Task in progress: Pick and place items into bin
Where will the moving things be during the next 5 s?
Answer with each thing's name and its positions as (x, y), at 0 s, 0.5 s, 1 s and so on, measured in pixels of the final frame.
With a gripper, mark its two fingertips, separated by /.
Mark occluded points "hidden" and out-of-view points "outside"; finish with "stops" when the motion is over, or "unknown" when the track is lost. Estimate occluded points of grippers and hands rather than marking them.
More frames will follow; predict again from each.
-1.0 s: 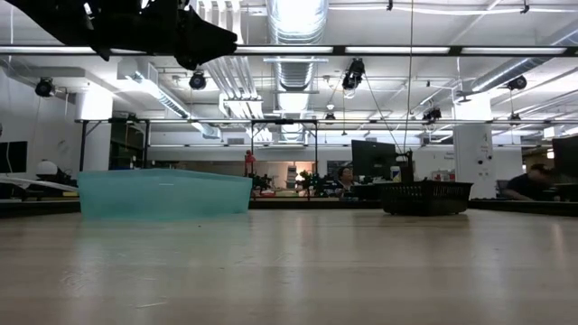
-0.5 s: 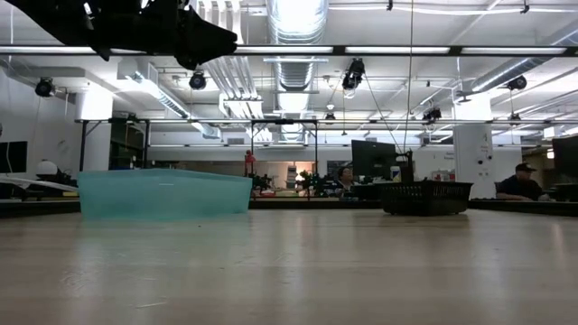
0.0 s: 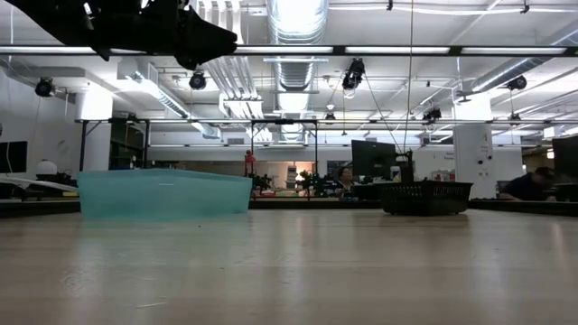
robot's left gripper: (236, 47)/(235, 39) (236, 47)/(235, 39) (235, 52)/(234, 45) (232, 70)/(231, 61) (217, 82)/(216, 81) (190, 89)/(190, 89) (167, 108)/(167, 108) (146, 90)/(146, 90) (143, 90)/(143, 90) stops
robot's right gripper: outside (428, 10)/(428, 10) (428, 51)/(428, 51) (444, 56)/(444, 56) (445, 59)/(445, 59) (445, 61)/(445, 61) (442, 72)/(442, 72) (440, 74)/(440, 74) (444, 89)/(444, 89) (452, 81)/(452, 81) (453, 81)/(453, 81)

